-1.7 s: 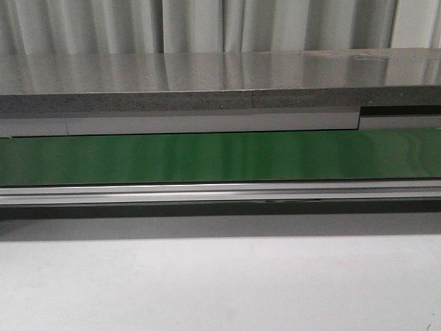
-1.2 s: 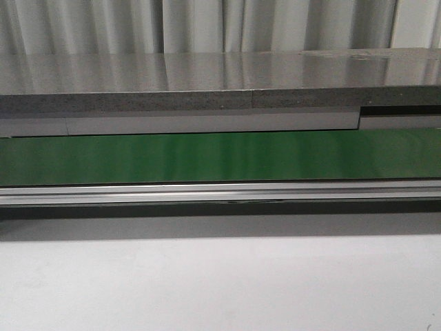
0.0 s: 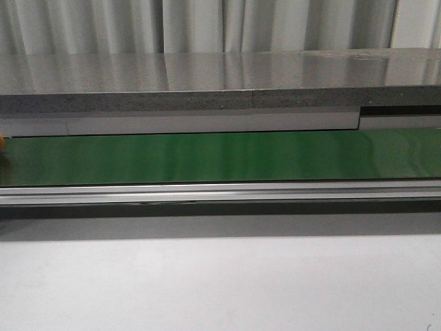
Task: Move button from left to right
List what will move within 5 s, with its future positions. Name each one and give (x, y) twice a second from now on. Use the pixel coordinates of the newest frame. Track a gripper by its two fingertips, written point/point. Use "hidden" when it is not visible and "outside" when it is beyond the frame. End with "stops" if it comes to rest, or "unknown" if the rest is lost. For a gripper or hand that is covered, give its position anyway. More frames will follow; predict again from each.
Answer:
black push button with yellow cap: (1, 143) (6, 150) (36, 150) (68, 150) (102, 150) (136, 149) (173, 148) (205, 148) (238, 147) (271, 146) (307, 146)

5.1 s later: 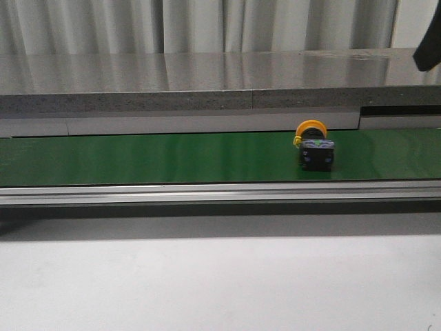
black push button with yellow cap: (315, 146) (348, 145) (374, 135) (387, 111) hidden hidden hidden hidden hidden hidden hidden
robot's right gripper: (433, 65)/outside (359, 109)/(410, 112) (356, 145)/(404, 144) (363, 142)/(391, 141) outside outside outside outside outside outside outside

